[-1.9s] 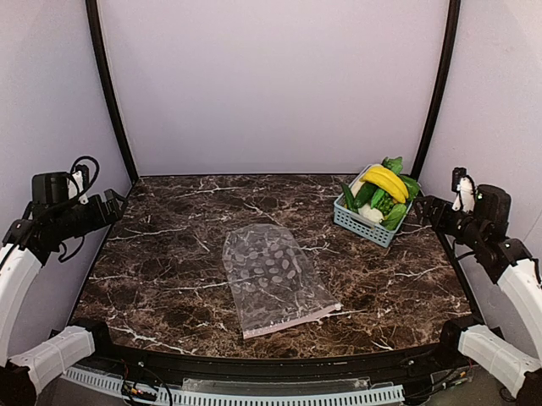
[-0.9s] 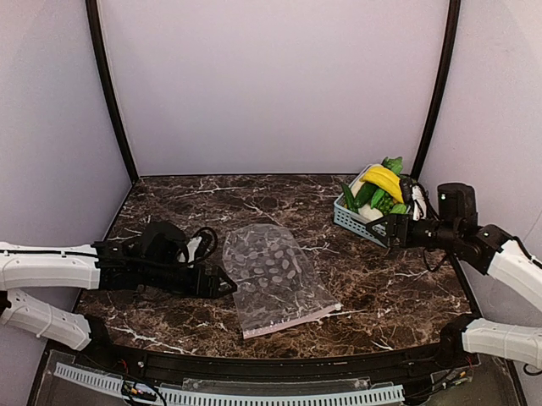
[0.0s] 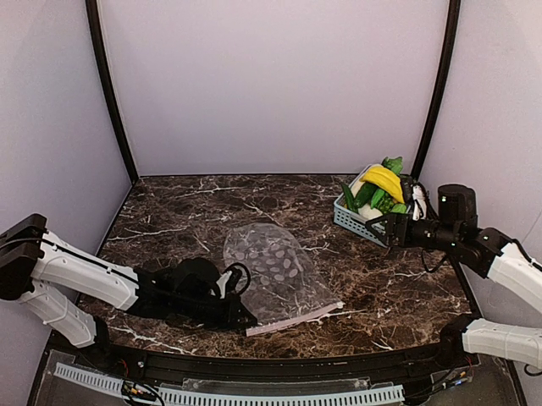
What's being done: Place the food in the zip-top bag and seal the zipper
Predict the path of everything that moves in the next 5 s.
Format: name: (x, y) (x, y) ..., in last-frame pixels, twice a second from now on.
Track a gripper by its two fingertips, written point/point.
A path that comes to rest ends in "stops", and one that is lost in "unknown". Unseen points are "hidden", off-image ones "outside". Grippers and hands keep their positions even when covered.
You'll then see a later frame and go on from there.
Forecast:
clear zip-top bag: (274, 278) (239, 239) (240, 238) (242, 240) (244, 241) (247, 242) (247, 244) (268, 237) (306, 220) (315, 237) (272, 275)
left gripper: (257, 320)/(256, 322) (226, 269)/(225, 272) (224, 258)/(223, 261) (231, 253)/(231, 256) (239, 251)/(238, 254) (244, 250)/(243, 252) (243, 255)/(242, 257) (243, 260)/(243, 262) (229, 217)/(228, 221) (245, 185)/(243, 189) (248, 193)/(238, 208)
right gripper: (365, 222)/(366, 226) (352, 245)/(352, 249) (322, 257)/(323, 261) (293, 241)/(294, 246) (283, 238)/(285, 243) (283, 242)/(284, 245) (282, 237)/(283, 240) (295, 226)/(296, 228) (324, 205)/(325, 207) (311, 210)/(311, 213) (288, 243)/(288, 246)

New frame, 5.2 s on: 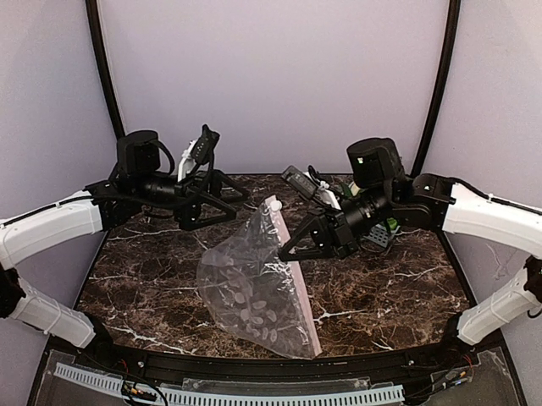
clear zip-top bag: (257, 288) (254, 293) (251, 292) (250, 284) (248, 284) (247, 283) (246, 283) (246, 283) (243, 280) (240, 274) (234, 265)
left gripper: (249, 195)/(236, 215) (257, 209)/(252, 220) (258, 217)/(257, 222) (259, 223)/(258, 226) (260, 225)/(259, 227) (261, 225)/(261, 228) (263, 226)/(262, 228) (264, 226)/(263, 229) (263, 222)/(262, 225) (255, 209)/(254, 212) (242, 196)/(242, 198)
right gripper: (279, 255)/(280, 258) (273, 260)/(274, 264) (272, 262)/(273, 265) (274, 237)/(276, 244) (272, 225)/(274, 233) (270, 225)/(271, 231) (268, 225)/(269, 229) (269, 227)/(270, 231) (270, 227)/(271, 230) (271, 231)/(272, 234) (273, 238)/(273, 242)

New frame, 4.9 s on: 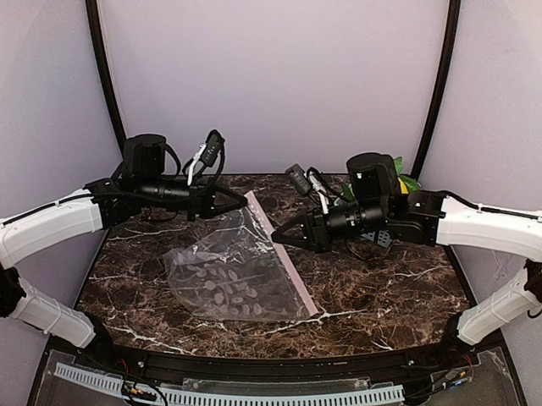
clear zip-top bag: (236, 269) (227, 252) (221, 240) (219, 236) (222, 237) (236, 257) (239, 263) stops
left gripper: (247, 200)/(246, 203) (229, 182)/(228, 185) (216, 171)/(215, 173) (214, 169)/(213, 172) (225, 180)/(225, 183) (244, 209)/(243, 211) (247, 217)/(247, 220) stops
right gripper: (272, 235)/(273, 239) (275, 247)/(276, 250) (277, 255)/(278, 258) (280, 262)/(281, 265) (284, 265)/(286, 269) (287, 243)/(288, 247) (281, 244)/(282, 248) (281, 255)/(283, 259) (282, 263)/(283, 268) (278, 269)/(281, 273) (269, 269)/(276, 272)

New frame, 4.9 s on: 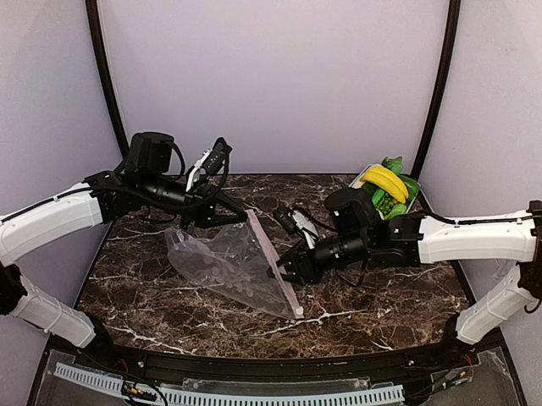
clear zip-top bag: (235, 264) (234, 262) (248, 250) (267, 235) (273, 230) (274, 229) (276, 227) (276, 229) (276, 229) (284, 230) (286, 230)
left gripper: (247, 217)/(246, 219) (249, 216)/(248, 218) (263, 219)/(262, 222) (281, 222)/(280, 226) (285, 227)/(284, 231) (286, 231)/(285, 235) (287, 236)/(286, 240) (286, 236)/(285, 240) (285, 236)/(284, 240) (279, 234)/(279, 237) (279, 230)/(279, 232)
right gripper: (268, 271)/(276, 273) (275, 257)/(278, 261) (285, 242)/(287, 247) (296, 227)/(297, 231) (297, 225)/(298, 229) (295, 226)/(296, 230) (293, 228)/(294, 231) (292, 236)/(293, 239) (295, 236)/(296, 239) (311, 237)/(311, 241) (310, 236)/(310, 239)

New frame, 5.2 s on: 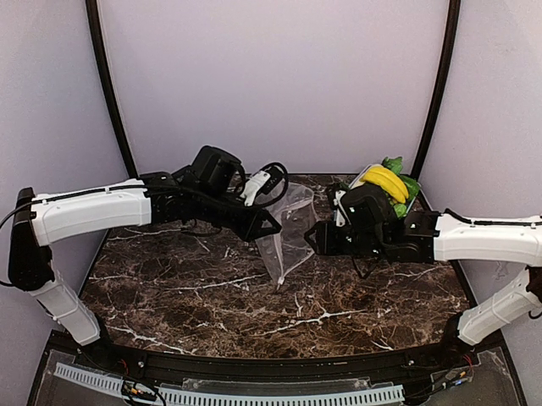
clear zip-top bag: (285, 229) (282, 235) (281, 234) (284, 232) (284, 229) (268, 221) (253, 213) (242, 207) (250, 215) (253, 218) (254, 219)
left gripper: (281, 228)/(280, 230) (281, 238)/(280, 241) (282, 239)/(281, 241) (275, 233)/(274, 235) (266, 225)/(265, 228) (254, 218)/(253, 220) (242, 210)/(241, 213) (233, 205)/(232, 207) (240, 212)/(240, 215) (244, 216)/(243, 219) (244, 218)/(244, 220)
right gripper: (304, 234)/(305, 238) (286, 228)/(286, 233) (287, 224)/(288, 233) (299, 225)/(301, 234) (314, 225)/(316, 234) (329, 215)/(332, 223) (345, 204)/(348, 211) (359, 195)/(364, 201) (373, 194)/(381, 199) (374, 191)/(381, 196) (374, 188)/(381, 193)

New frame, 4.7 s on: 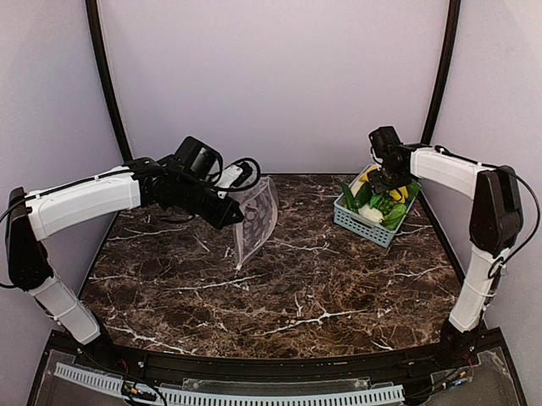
clear zip-top bag: (253, 218) (254, 220) (255, 221) (255, 221) (257, 223) (261, 219) (264, 220) (269, 224) (274, 225) (280, 227) (284, 228)
yellow banana bunch: (386, 180) (389, 182) (392, 182) (395, 175) (377, 162) (312, 221) (284, 221) (272, 208) (272, 207) (285, 215) (294, 221)
left gripper: (244, 217)/(243, 219) (245, 219)/(244, 221) (246, 220)/(245, 222) (246, 220)/(245, 222) (249, 222)/(248, 225) (251, 218)/(251, 221) (258, 221)/(257, 224) (263, 224)/(262, 227) (266, 224)/(265, 227) (264, 221)/(263, 223) (264, 219)/(263, 221)
right gripper: (373, 188)/(379, 193) (375, 188)/(382, 192) (377, 187)/(384, 192) (383, 181)/(390, 186) (373, 158)/(376, 162) (314, 218)/(317, 215) (287, 221)/(291, 217) (273, 214)/(278, 209) (272, 218)/(282, 208) (285, 227)/(295, 220) (293, 234)/(304, 227)

